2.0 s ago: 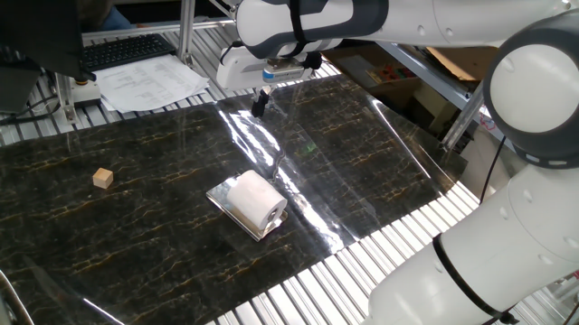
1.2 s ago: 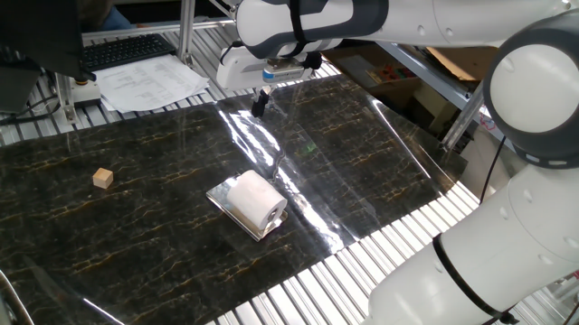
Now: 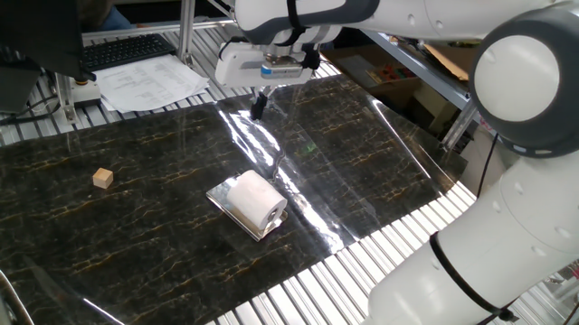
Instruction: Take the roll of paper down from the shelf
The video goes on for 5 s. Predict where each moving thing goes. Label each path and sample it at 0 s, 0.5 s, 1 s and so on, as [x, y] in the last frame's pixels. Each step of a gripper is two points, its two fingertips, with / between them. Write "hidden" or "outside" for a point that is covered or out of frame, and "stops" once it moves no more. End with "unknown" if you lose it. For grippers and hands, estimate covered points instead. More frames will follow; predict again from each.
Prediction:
gripper: [255, 119]/[255, 119] [252, 125]/[252, 125] [250, 130]/[250, 130] [249, 138]/[249, 138] [248, 141]/[248, 141] [249, 141]/[249, 141] [249, 141]/[249, 141] [250, 141]/[250, 141] [250, 141]/[250, 141] [251, 144]/[251, 144] [255, 156]/[255, 156]

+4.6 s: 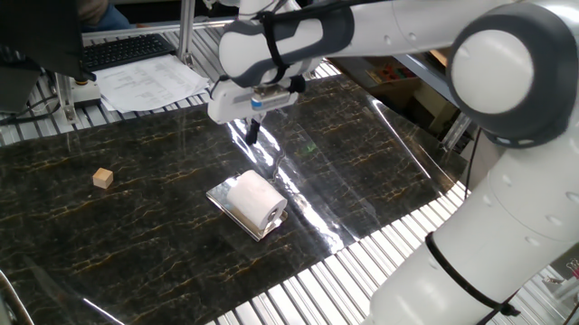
gripper: [251, 144]/[251, 144] [255, 156]/[255, 156] [258, 167]/[258, 167] [261, 174]/[261, 174] [261, 174]/[261, 174] [261, 174]/[261, 174] [274, 170]/[247, 184] [270, 176]/[244, 191] [270, 180]/[244, 195] [270, 183]/[245, 198] [270, 186]/[244, 202]

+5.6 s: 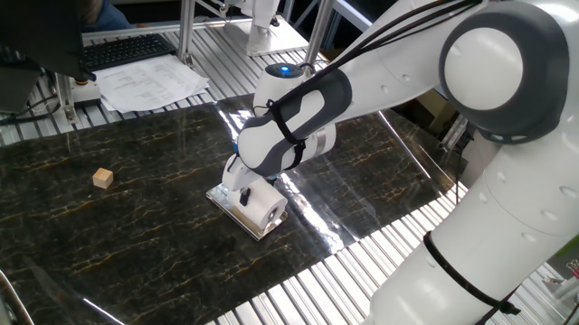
white toilet paper roll: [257, 200] [258, 200] [256, 199] [253, 195] [250, 190] [247, 185] [242, 182] [237, 178] [230, 172] [224, 168] [223, 163]
gripper: [269, 189]/[243, 205] [269, 189]/[243, 205] [265, 191]/[246, 202] [263, 184]/[243, 195] [258, 180]/[238, 190] [255, 177]/[234, 187] [250, 174]/[230, 184] [246, 171]/[225, 181] [238, 168]/[217, 177] [233, 159]/[212, 168] [231, 153]/[210, 161]

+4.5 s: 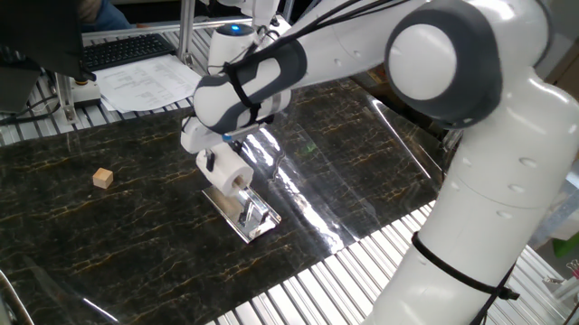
white toilet paper roll: [224, 168] [223, 163] [223, 159] [221, 151] [221, 146] [221, 143] [227, 139] [240, 140] [258, 149] [267, 157] [276, 166]
gripper: [233, 161]/[213, 170] [231, 154]/[210, 163] [231, 152]/[210, 160] [230, 146]/[208, 154] [230, 139]/[209, 147] [229, 135]/[209, 144] [232, 131]/[213, 140] [247, 128]/[230, 137] [261, 138]/[244, 147] [271, 146]/[253, 156] [277, 153]/[260, 162]

